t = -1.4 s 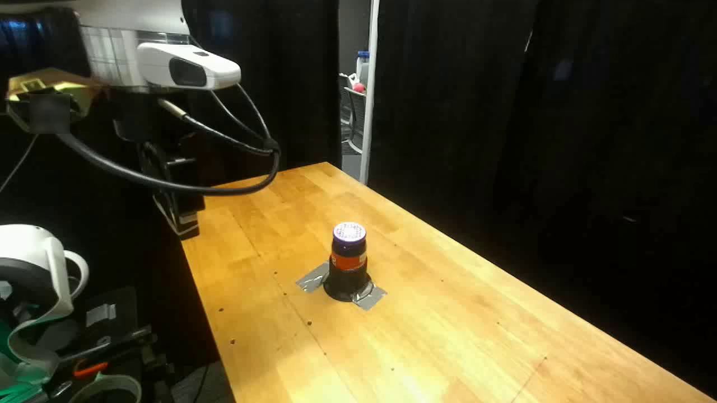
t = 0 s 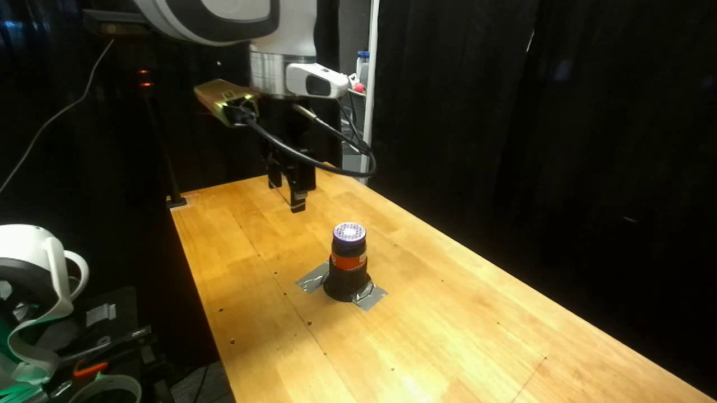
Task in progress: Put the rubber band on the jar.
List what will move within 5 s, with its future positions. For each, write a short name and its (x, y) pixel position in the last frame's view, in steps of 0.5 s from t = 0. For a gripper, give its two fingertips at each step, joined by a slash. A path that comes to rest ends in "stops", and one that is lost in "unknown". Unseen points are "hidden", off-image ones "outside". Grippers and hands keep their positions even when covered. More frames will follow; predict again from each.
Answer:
thin rubber band: (286, 195) (337, 210) (360, 223) (357, 227) (355, 234) (354, 235) (342, 231) (337, 242) stops
gripper: (297, 210)/(276, 187) (352, 223)/(330, 202) (374, 241)/(353, 219) (366, 245)/(344, 221) (365, 251)/(343, 226) (365, 252)/(343, 228) (351, 251)/(328, 225) (341, 263)/(319, 235) (329, 270)/(318, 254) (325, 270)/(323, 266) (333, 269)/(331, 264)

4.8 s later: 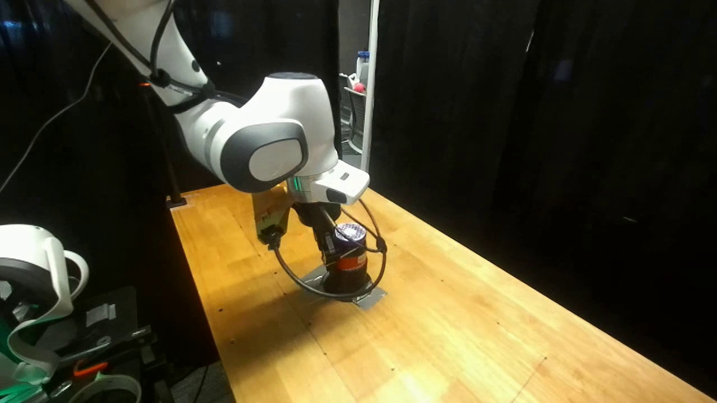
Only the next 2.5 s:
gripper: (331, 267)/(329, 262) (353, 265)/(350, 260) (357, 242)/(355, 238) (349, 244)/(348, 241) (343, 236)/(342, 232) (338, 221)/(336, 216)

